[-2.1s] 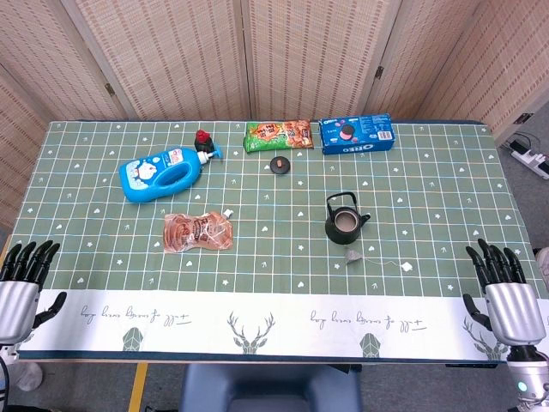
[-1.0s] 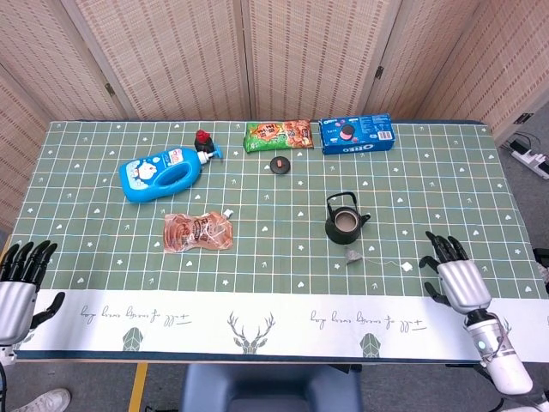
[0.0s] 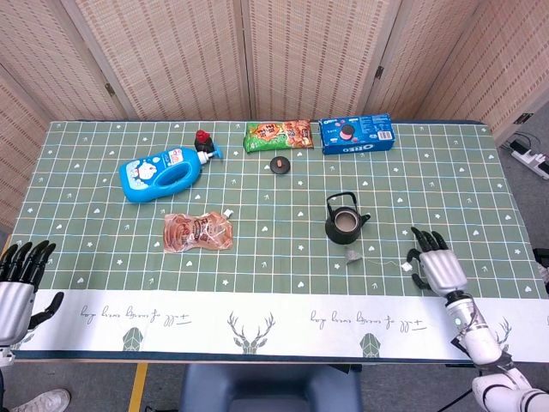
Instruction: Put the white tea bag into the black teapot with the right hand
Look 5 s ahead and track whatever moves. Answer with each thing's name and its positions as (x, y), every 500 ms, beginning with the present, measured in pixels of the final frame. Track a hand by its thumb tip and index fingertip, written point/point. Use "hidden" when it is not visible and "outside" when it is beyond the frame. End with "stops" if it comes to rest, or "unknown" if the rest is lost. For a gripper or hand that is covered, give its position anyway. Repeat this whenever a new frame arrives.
white tea bag: (353, 256) (353, 256) (353, 256) (353, 256) (353, 256) (353, 256) (364, 253) (370, 244) (351, 231) (347, 220) (346, 222)
right robot hand: (413, 275)/(408, 261) (409, 272)/(404, 261) (408, 271)/(403, 262) (409, 271)/(405, 263) (409, 271)/(407, 265) (407, 266)/(406, 261) (396, 243)/(395, 237) (383, 214)/(382, 208) (372, 198)/(372, 191) (361, 192)/(361, 186) (359, 206)/(358, 199)

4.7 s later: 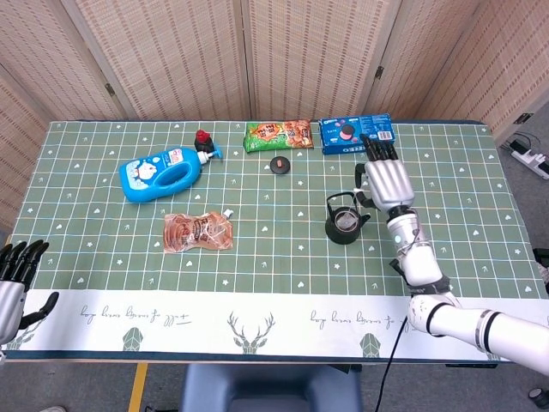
right robot hand: (358, 193)/(358, 187) (360, 214)/(359, 208) (347, 239)/(341, 231) (345, 272)/(321, 237) (363, 264)/(341, 221) (357, 249)/(350, 223) (363, 245)/(353, 215) (366, 243)/(355, 210) (359, 248)/(348, 217) (355, 248)/(344, 220) (359, 244)/(348, 211)

